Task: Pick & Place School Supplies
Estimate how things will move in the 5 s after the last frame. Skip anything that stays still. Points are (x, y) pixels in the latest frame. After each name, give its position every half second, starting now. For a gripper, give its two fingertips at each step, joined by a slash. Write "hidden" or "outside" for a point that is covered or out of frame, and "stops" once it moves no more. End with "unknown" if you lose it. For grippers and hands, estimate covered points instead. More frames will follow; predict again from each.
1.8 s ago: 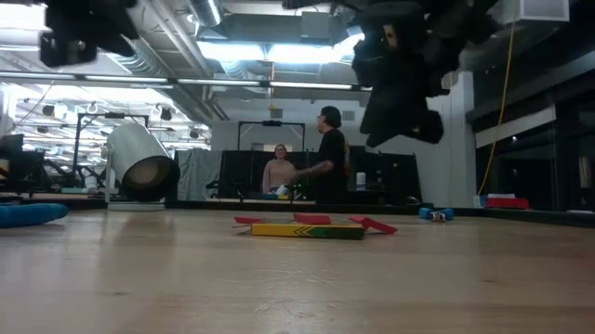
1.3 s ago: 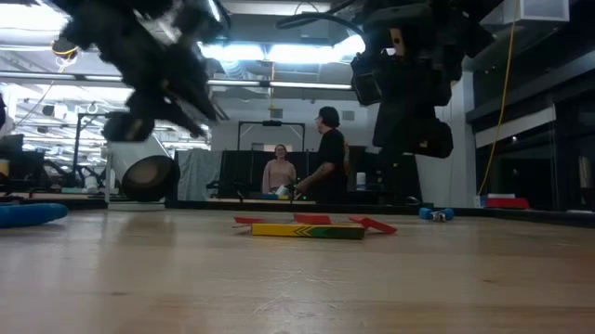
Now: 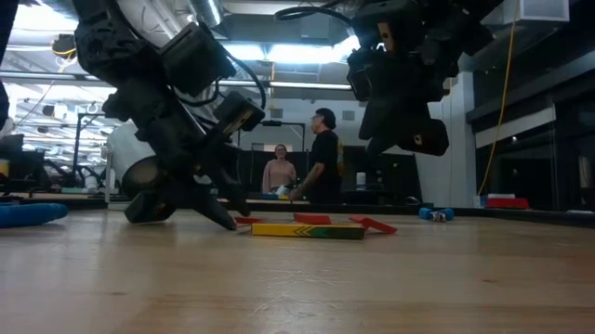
yellow and green crayon box: (305, 230) (305, 230) (315, 230) (328, 230) stops
red eraser: (312, 219) (312, 219) (321, 219) (331, 220) stops
red eraser: (374, 225) (374, 225) (377, 224) (382, 223) (383, 223) (384, 223) (384, 223) (384, 223) (384, 223) (384, 223) (389, 223)
robot's left gripper: (233, 228)/(244, 217) (241, 224)/(252, 214) (250, 234)/(261, 224) (241, 236)/(252, 230) (262, 229)/(269, 225) (260, 231)/(261, 230) (268, 202)/(265, 201) (269, 206)/(265, 200) (260, 209)/(255, 196) (268, 221)/(263, 207) (273, 223)/(269, 211)
robot's right gripper: (363, 138)/(371, 153) (355, 132)/(363, 148) (350, 129)/(357, 144) (345, 121)/(352, 137) (344, 118)/(351, 135) (341, 114)/(349, 131) (332, 106)/(342, 124) (328, 102)/(337, 120) stops

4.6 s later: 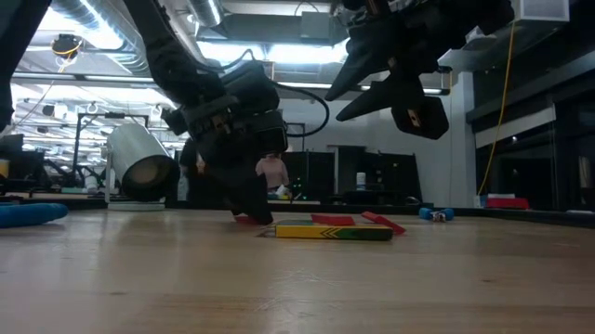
yellow and green crayon box: (329, 230) (327, 230) (327, 230) (337, 231) (341, 231) (343, 232) (322, 227) (247, 215) (160, 202) (93, 208) (76, 225)
red eraser: (333, 220) (334, 220) (334, 220) (340, 221) (341, 221) (342, 221) (328, 215) (304, 219) (278, 227) (263, 231) (263, 231)
red eraser: (384, 223) (390, 224) (390, 224) (394, 225) (393, 225) (393, 225) (392, 230) stops
robot's left gripper: (267, 221)/(263, 207) (282, 218)/(280, 206) (285, 226)/(283, 214) (278, 237)/(275, 224) (263, 244)/(260, 233) (260, 245)/(258, 238) (247, 225)/(247, 225) (209, 165)/(209, 165) (194, 105)/(194, 105) (127, 93)/(127, 93) (91, 161)/(76, 151)
robot's right gripper: (329, 101)/(340, 119) (329, 102)/(339, 120) (330, 100)/(340, 118) (331, 99)/(341, 118) (331, 99)/(341, 118) (331, 100)/(341, 118) (330, 100)/(340, 118) (325, 97)/(335, 115) (320, 101)/(330, 118) (312, 105)/(320, 120) (301, 83)/(308, 101)

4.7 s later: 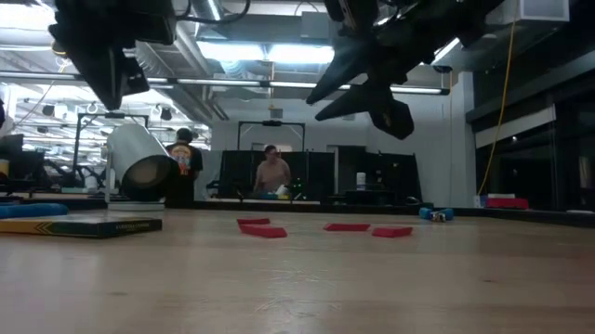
yellow and green crayon box: (76, 225) (76, 225) (76, 225) (95, 225) (102, 225) (107, 226) (113, 226) (117, 228) stops
robot's left gripper: (113, 108)/(108, 102) (76, 197)/(54, 187) (53, 216)/(39, 210) (64, 220)/(57, 214) (65, 218)/(62, 213) (73, 224)/(78, 213) (106, 216)/(112, 203) (115, 213)/(122, 199) (90, 222)/(95, 209) (98, 226)/(103, 212) (103, 228)/(107, 217)
robot's right gripper: (309, 102)/(317, 118) (301, 83)/(308, 101) (301, 83)/(308, 101) (301, 82)/(309, 100) (302, 82)/(310, 100) stops

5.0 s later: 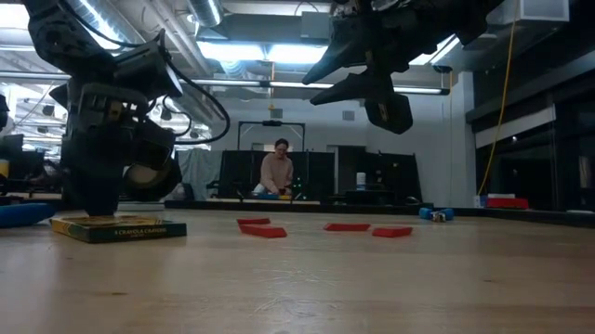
yellow and green crayon box: (117, 228) (117, 228) (171, 199) (64, 70) hidden hidden hidden hidden hidden hidden hidden
robot's left gripper: (102, 228)/(107, 216) (107, 225)/(107, 225) (157, 165)/(157, 165) (81, 13)/(81, 12) outside outside outside outside outside outside outside
robot's right gripper: (305, 84)/(313, 102) (305, 84)/(313, 102) (305, 84)/(313, 102) (305, 85)/(313, 103) (305, 87)/(312, 104) (304, 88)/(311, 105) (305, 90)/(312, 106) (311, 102)/(316, 116) (318, 107)/(322, 121) stops

